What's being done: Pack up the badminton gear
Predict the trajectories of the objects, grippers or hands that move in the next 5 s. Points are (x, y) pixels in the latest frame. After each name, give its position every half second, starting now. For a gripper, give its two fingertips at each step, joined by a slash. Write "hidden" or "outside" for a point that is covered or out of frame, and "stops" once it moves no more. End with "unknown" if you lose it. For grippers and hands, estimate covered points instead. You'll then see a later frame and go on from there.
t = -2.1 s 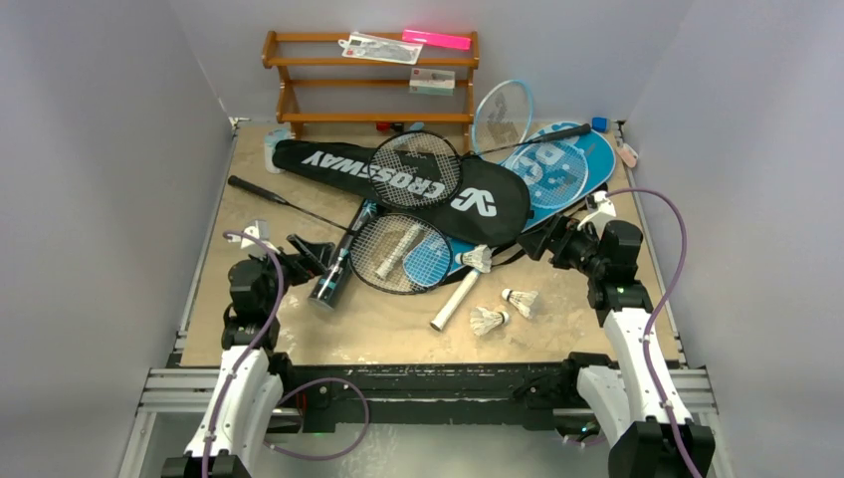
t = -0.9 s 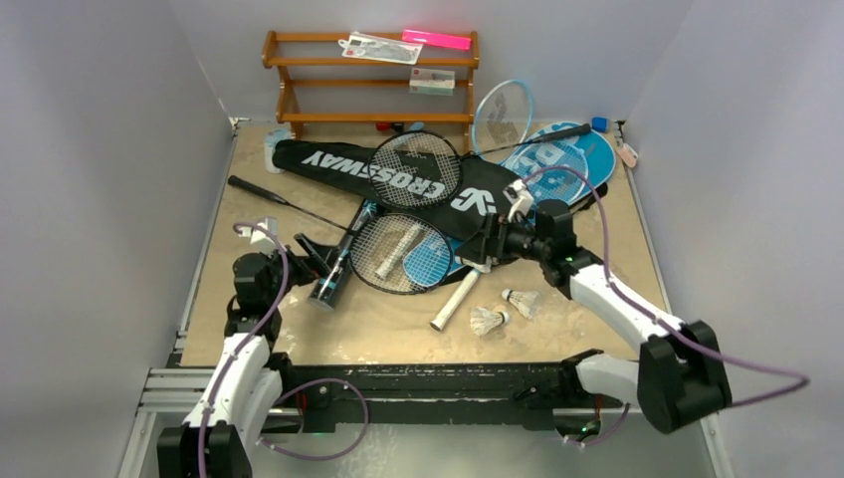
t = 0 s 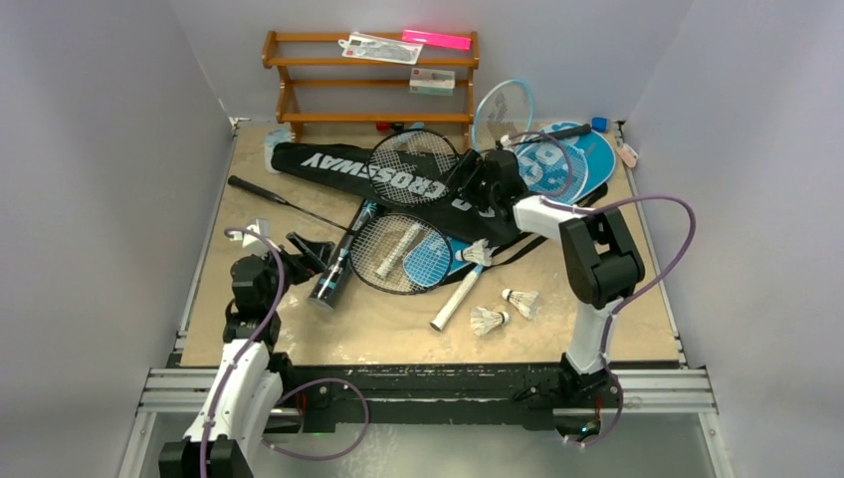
black badminton racket: (346, 234) (336, 230) (332, 228) (332, 228) (329, 228) (322, 226) (323, 233) (322, 236) (308, 233) (279, 235) (257, 256)
robot's left gripper: (307, 254)/(331, 243) (307, 254)/(331, 243) (312, 253)/(335, 242) (307, 256)/(326, 233) (280, 238)/(299, 208) (288, 240)/(298, 209) (301, 229)/(305, 210) (307, 220)/(308, 218) (293, 201)/(294, 199) (261, 218)/(262, 215) (230, 223)/(231, 220)
robot's right gripper: (441, 179)/(463, 195) (445, 165)/(454, 177) (465, 156)/(475, 167) (444, 212)/(463, 221) (420, 253)/(437, 258) (423, 255)/(423, 255) (423, 256)/(423, 256) (423, 257)/(423, 257) (434, 237)/(451, 236) (434, 215)/(454, 203) (430, 210)/(446, 194)

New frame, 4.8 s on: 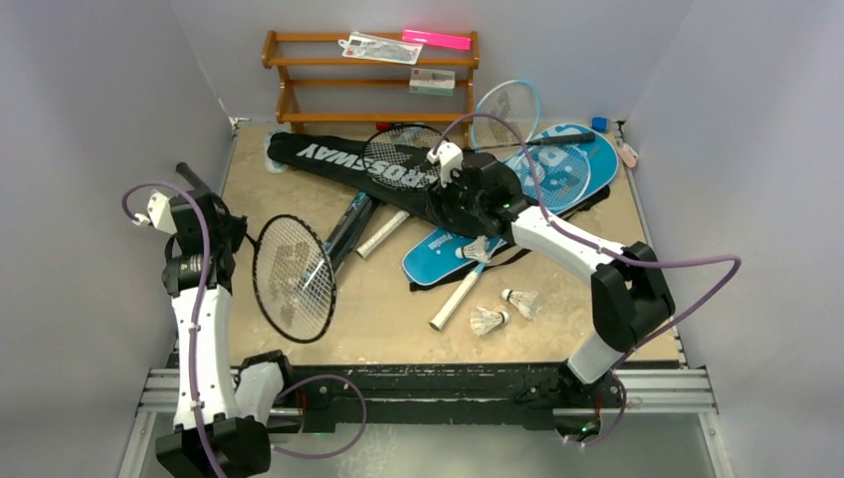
black badminton racket: (261, 255) (252, 259) (259, 255) (284, 256) (269, 252) (267, 259) (274, 273) (262, 275) (250, 277) (245, 278) (257, 275)
second black badminton racket: (475, 153) (475, 153) (475, 155) (475, 156) (475, 156) (476, 155) (479, 155) (483, 170) (488, 185) (491, 194) (491, 194)
black Crossway racket bag: (402, 181) (402, 181) (400, 184) (400, 183) (400, 180) (396, 177) (389, 175) (382, 199) (376, 223) (391, 228) (404, 229)
white feather shuttlecock: (473, 250) (473, 250) (473, 250) (473, 252) (473, 252) (473, 251) (474, 249) (486, 233) (499, 216) (506, 204) (506, 202)
white feather shuttlecock: (521, 302) (521, 302) (521, 302) (521, 302) (521, 302) (521, 302) (521, 302) (521, 302) (521, 302) (521, 299) (524, 285)
robot's left gripper: (237, 223)/(238, 221) (228, 224)/(229, 221) (240, 216)/(242, 214) (281, 218)/(283, 215) (266, 222)/(267, 219) (231, 218)/(232, 215) (249, 242)/(250, 239) (223, 241)/(224, 238) (213, 242)/(214, 239) (217, 239)/(218, 236) (232, 240)/(233, 237)
robot's right gripper: (428, 209)/(447, 194) (432, 217)/(445, 202) (422, 218)/(437, 198) (415, 221)/(431, 199) (422, 224)/(432, 212) (428, 198)/(428, 198) (432, 179)/(432, 179) (423, 185)/(423, 185) (403, 198)/(403, 198) (428, 177)/(440, 180) (423, 202)/(442, 189)

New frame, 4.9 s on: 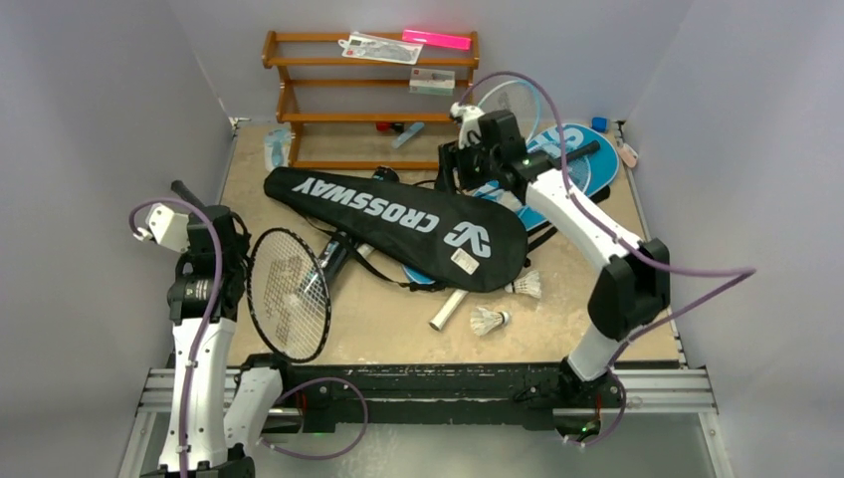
black badminton racket: (256, 275) (260, 277) (257, 279) (257, 279) (266, 277) (279, 278) (268, 290) (289, 306) (311, 305) stops
robot's left gripper: (228, 239)/(230, 236) (234, 243)/(236, 240) (231, 245)/(233, 242) (231, 245)/(232, 242) (238, 244)/(240, 241) (280, 237)/(281, 235) (280, 244)/(281, 241) (268, 270)/(269, 267) (291, 285)/(292, 282) (296, 276)/(297, 274) (284, 280)/(288, 270)
robot's right gripper: (435, 186)/(456, 178) (402, 253)/(417, 234) (400, 263)/(411, 247) (404, 252)/(404, 252) (400, 241)/(400, 241) (402, 232)/(402, 232) (398, 226)/(398, 226) (406, 236)/(406, 236) (394, 263)/(408, 248) (394, 309)/(402, 301) (396, 309)/(396, 309)

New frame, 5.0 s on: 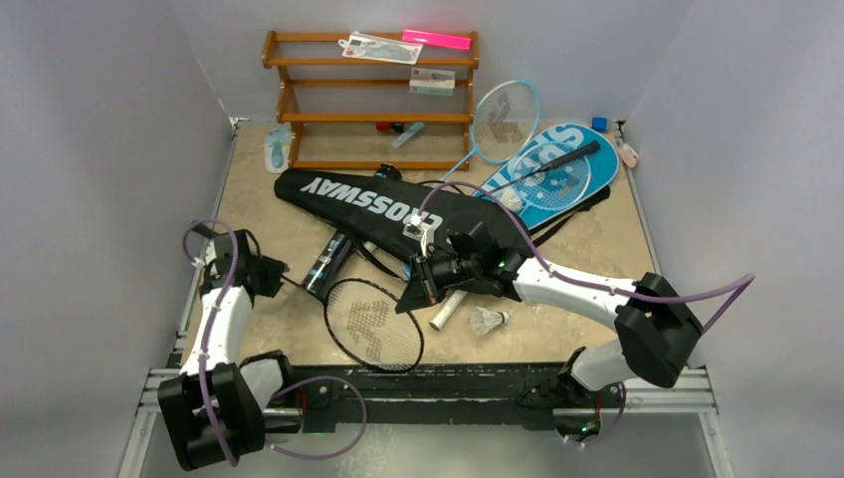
black badminton racket: (313, 300) (304, 295) (296, 290) (287, 290) (277, 296) (271, 293) (267, 289) (267, 284) stops
robot's left gripper: (282, 280)/(287, 269) (281, 279)/(284, 271) (260, 270)/(261, 267) (235, 249)/(236, 247) (231, 270)/(233, 268) (234, 266)/(235, 264) (229, 245)/(231, 243) (231, 244)/(232, 242) stops
robot's right gripper: (397, 309)/(397, 309) (400, 310)/(400, 310) (398, 300)/(406, 293) (396, 255)/(410, 243) (415, 224)/(433, 213) (398, 249)/(411, 234) (394, 244)/(408, 227) (391, 248)/(408, 226) (387, 250)/(405, 225) stops

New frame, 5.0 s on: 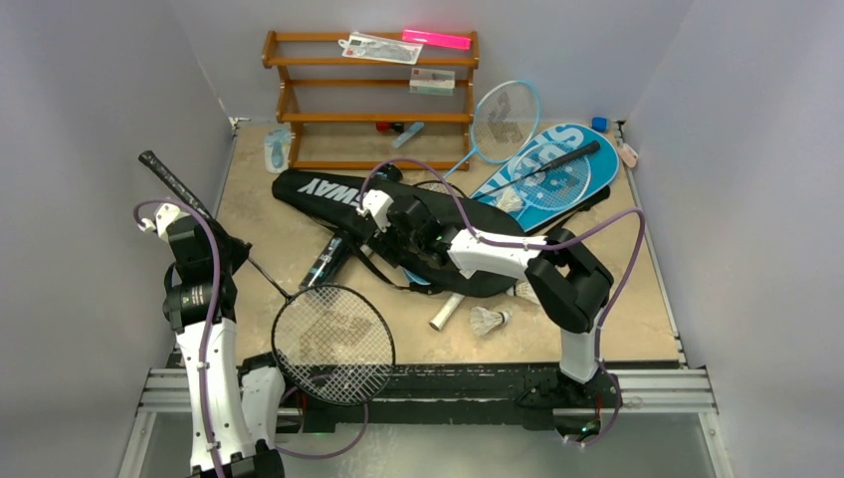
black Crossway racket bag: (404, 230) (408, 221) (414, 211) (415, 210) (415, 210) (415, 210) (415, 210) (415, 205) (414, 188) (409, 174) (406, 167)
robot's right gripper: (384, 249)/(403, 223) (391, 243)/(403, 225) (407, 223)/(417, 210) (403, 221)/(413, 203) (390, 202)/(402, 182) (391, 223)/(398, 206) (391, 228)/(398, 212) (396, 217)/(400, 207) (399, 210)/(403, 201) (396, 200)/(399, 191) (393, 185)/(393, 185)

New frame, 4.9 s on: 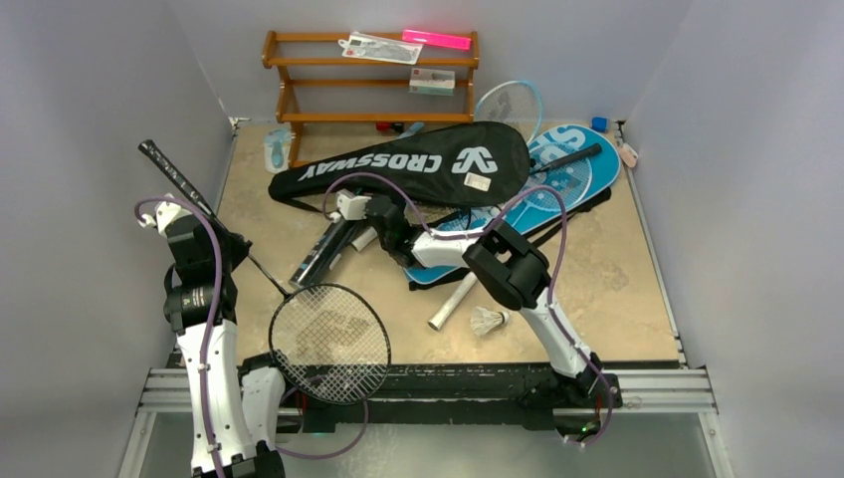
black badminton racket: (269, 276) (273, 272) (285, 262) (296, 252) (315, 234) (322, 203) (313, 184) (311, 181) (313, 182) (316, 184) (324, 196)
black Crossway racket bag: (405, 166) (410, 176) (414, 196) (417, 216) (431, 217) (445, 206) (446, 208) (446, 214) (446, 223) (445, 232) (441, 235)
white feather shuttlecock: hidden hidden hidden hidden (525, 292) (523, 295) (521, 297) (519, 297) (519, 296) (517, 296) (509, 297)
robot's left gripper: (237, 238)/(238, 236) (238, 238)/(240, 236) (249, 236)/(251, 234) (249, 233)/(250, 231) (271, 202)/(272, 200) (283, 178)/(284, 175) (282, 169)/(283, 167) (286, 162)/(287, 159) (288, 166)/(289, 164) (286, 166)/(288, 163) (297, 173)/(298, 170)
robot's right gripper: (393, 186)/(393, 186) (401, 173)/(401, 173) (406, 210)/(406, 210) (399, 214)/(399, 214) (417, 203)/(417, 203) (442, 191)/(442, 191) (441, 192)/(441, 192) (436, 194)/(436, 194) (424, 203)/(424, 203) (435, 209)/(435, 209) (420, 214)/(420, 214)

